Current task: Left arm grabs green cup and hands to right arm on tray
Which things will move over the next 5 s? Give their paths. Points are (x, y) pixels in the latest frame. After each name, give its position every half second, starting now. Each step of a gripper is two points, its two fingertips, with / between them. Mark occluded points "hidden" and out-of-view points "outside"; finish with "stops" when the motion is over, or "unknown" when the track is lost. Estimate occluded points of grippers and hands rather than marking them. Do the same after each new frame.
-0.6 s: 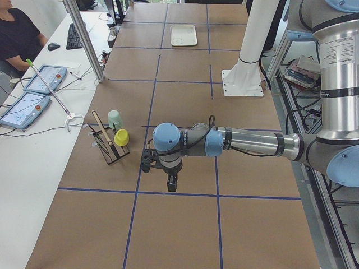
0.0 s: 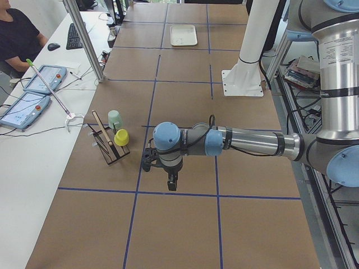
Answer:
left gripper: (172, 190)/(173, 183) (162, 174)/(163, 168) (152, 158)/(153, 153) (141, 143)/(143, 137) (131, 127)/(132, 122) (120, 112)/(121, 107) (116, 114)/(117, 109) (112, 117)/(114, 111) (111, 120)/(113, 114) (111, 123)/(113, 117) (111, 123)/(113, 117)

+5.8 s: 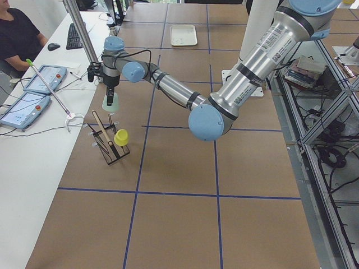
pale green cup: (111, 103) (128, 86) hidden hidden hidden (172, 40) (174, 36) (176, 31) (180, 28) (186, 26) (190, 24)
left gripper: (109, 105)/(111, 100) (127, 90)/(129, 85) (142, 77)/(143, 71) (155, 66)/(156, 60) (168, 56)/(169, 49) (172, 47)/(172, 40) (172, 40)/(176, 35) (172, 33)/(181, 32) (175, 30)/(186, 30) (180, 27)/(192, 28) (184, 26)/(196, 26)
right gripper: outside (182, 12)/(179, 9) (183, 16)/(180, 13) (184, 24)/(182, 20) (184, 31)/(184, 27) (191, 27)/(190, 23) (193, 24)/(192, 19) (192, 23)/(192, 17) (192, 22)/(193, 15) (193, 20)/(194, 14) (194, 20)/(194, 12)

